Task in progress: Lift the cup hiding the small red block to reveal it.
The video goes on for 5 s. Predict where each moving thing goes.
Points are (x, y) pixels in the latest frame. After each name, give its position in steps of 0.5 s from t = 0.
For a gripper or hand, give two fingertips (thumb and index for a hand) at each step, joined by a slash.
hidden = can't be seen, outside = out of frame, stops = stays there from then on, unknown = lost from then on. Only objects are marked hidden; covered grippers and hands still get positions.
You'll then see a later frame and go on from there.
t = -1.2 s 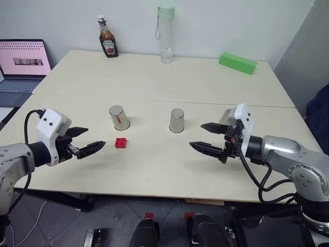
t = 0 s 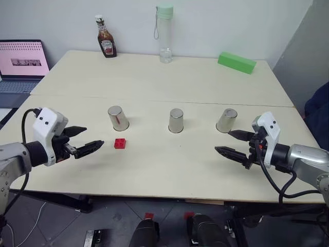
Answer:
steel cup: (119, 118) (119, 118) (119, 119) (119, 119) (119, 119) (139, 119) (164, 120) (175, 122) stops
steel cup: (176, 121) (176, 121) (176, 121) (176, 121) (176, 121) (155, 120) (129, 119) (120, 119) stops
left gripper: (87, 128)/(104, 142) (88, 126)/(105, 140) (89, 125)/(105, 139) (90, 124)/(106, 138) (90, 123)/(107, 137) (90, 123)/(106, 138) (90, 124)/(106, 138) (90, 125)/(106, 139) (93, 124)/(109, 138) (125, 128)/(140, 146) (135, 132)/(151, 151)
right gripper: (228, 132)/(214, 148) (228, 131)/(214, 146) (228, 130)/(214, 145) (228, 129)/(214, 143) (228, 128)/(213, 142) (225, 127)/(212, 142) (225, 126)/(211, 140) (225, 126)/(211, 140) (216, 130)/(204, 145) (194, 126)/(181, 138) (181, 121)/(167, 132)
hand on the left: outside outside outside outside outside outside (119, 110)/(102, 115) (121, 114)/(99, 121) (267, 30)/(258, 26) outside outside
hand on the right: outside (315, 99)/(309, 107) (262, 107)/(253, 107) (194, 116)/(184, 107) (127, 126)/(114, 108) (147, 127)/(134, 110) (170, 128)/(160, 112) (182, 130)/(171, 114) (213, 101)/(200, 95) outside outside

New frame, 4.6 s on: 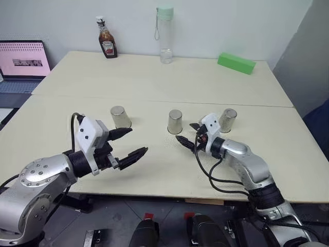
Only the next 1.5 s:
steel cup: (175, 122) (174, 122) (175, 120) (191, 118)
left gripper: (133, 129)/(148, 148) (136, 133)/(151, 151) (139, 130)/(154, 149) (139, 133)/(154, 150)
right gripper: (189, 125)/(175, 136) (179, 120)/(166, 131) (179, 117)/(169, 123) (196, 114)/(184, 121)

